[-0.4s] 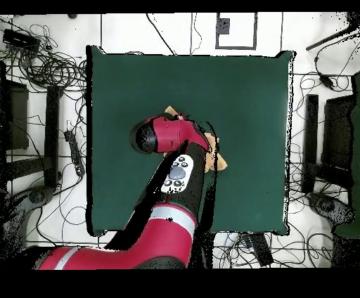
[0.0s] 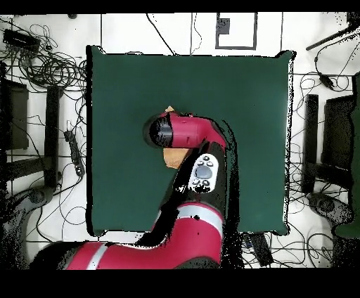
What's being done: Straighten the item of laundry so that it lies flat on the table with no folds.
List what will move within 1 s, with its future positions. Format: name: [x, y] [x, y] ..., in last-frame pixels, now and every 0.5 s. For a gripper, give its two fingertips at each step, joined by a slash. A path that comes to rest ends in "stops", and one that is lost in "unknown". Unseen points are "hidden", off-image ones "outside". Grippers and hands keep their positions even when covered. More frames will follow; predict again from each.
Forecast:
robot gripper: [172, 133]/[183, 133] [181, 132]/[192, 134] [178, 132]/[190, 134]

